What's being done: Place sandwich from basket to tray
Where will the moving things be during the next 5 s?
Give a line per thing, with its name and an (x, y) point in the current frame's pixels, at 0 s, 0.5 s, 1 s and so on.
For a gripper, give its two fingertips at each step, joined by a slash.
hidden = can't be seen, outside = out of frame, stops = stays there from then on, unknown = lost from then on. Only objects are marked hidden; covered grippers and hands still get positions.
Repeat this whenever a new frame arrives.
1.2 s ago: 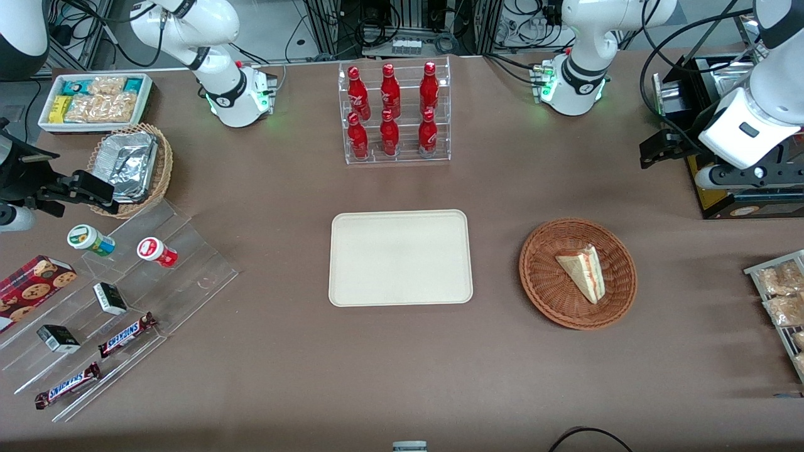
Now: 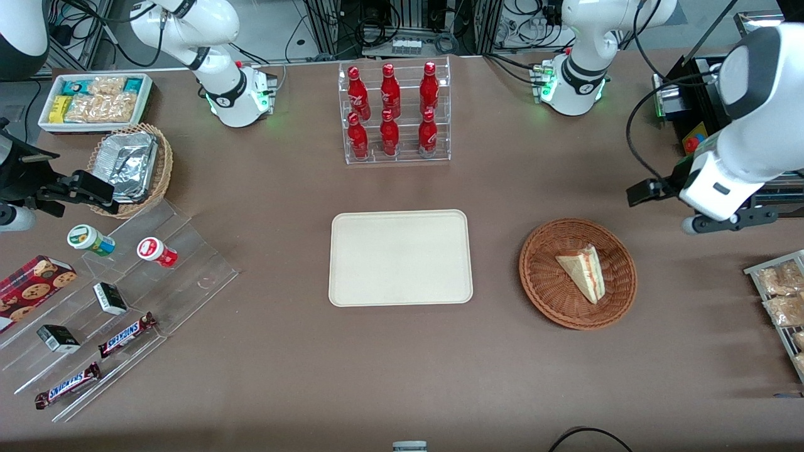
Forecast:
triangular sandwich: (583, 272) (583, 272) (583, 272) (583, 272) (583, 272) (583, 272) (585, 274) (583, 275) (556, 269) (500, 258) (456, 255)
gripper: (632, 202)/(676, 195) (616, 230)/(653, 214) (599, 251)/(631, 232) (586, 262)/(617, 245) (578, 270)/(607, 253) (574, 266)/(597, 253) (581, 263)/(589, 258) (594, 263)/(599, 260) (556, 252)/(562, 251) (500, 234)/(506, 234) (451, 233)/(457, 234)

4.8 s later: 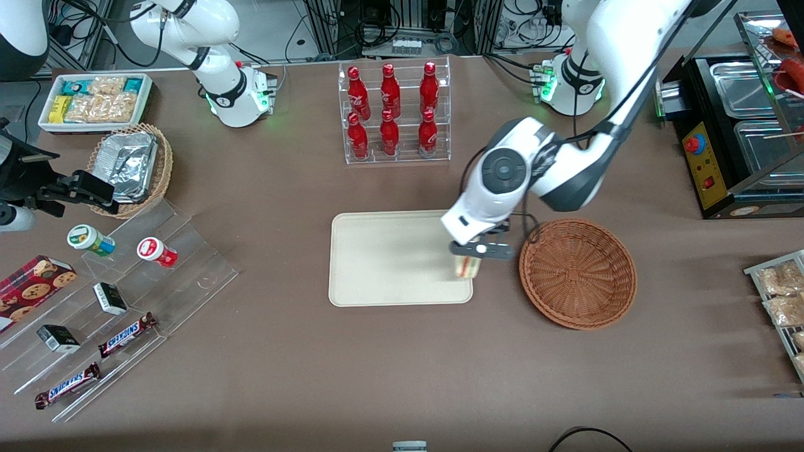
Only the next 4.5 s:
triangular sandwich: (467, 254) (435, 256) stops
gripper: (469, 233)/(476, 233) (438, 239)/(444, 240) (435, 245)/(440, 245) (433, 247)/(441, 247) (419, 249)/(450, 246) (419, 258)/(453, 253) (431, 263)/(468, 256) (482, 281)/(522, 269) (544, 269)/(589, 259) (605, 253)/(653, 246)

